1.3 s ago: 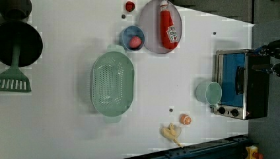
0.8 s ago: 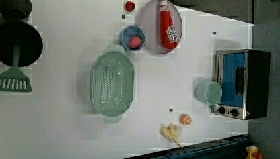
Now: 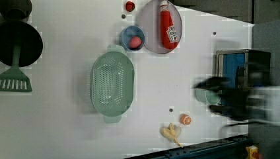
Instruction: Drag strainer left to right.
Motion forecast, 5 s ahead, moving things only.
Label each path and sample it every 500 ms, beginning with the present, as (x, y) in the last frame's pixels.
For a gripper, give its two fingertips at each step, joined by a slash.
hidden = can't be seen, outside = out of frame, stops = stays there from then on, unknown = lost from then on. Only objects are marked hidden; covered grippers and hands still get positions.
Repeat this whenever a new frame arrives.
green oval strainer: (113, 84) (113, 84) (113, 84) (113, 84) (117, 85) (124, 86) (136, 85) (149, 85) (161, 84) (175, 84) (188, 83)
black two-finger gripper: (194, 87)/(209, 107) (149, 83)/(159, 106) (115, 80)/(121, 103) (113, 77)/(117, 98) (118, 77)/(121, 98) (125, 78)/(127, 97) (137, 77)/(139, 96) (150, 76)/(151, 95) (162, 76)/(163, 94) (176, 76)/(176, 94) (189, 76)/(189, 93)

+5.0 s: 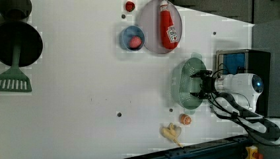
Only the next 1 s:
black two-finger gripper: (190, 76)/(190, 93) (193, 79)/(197, 96) (195, 80)/(202, 98)

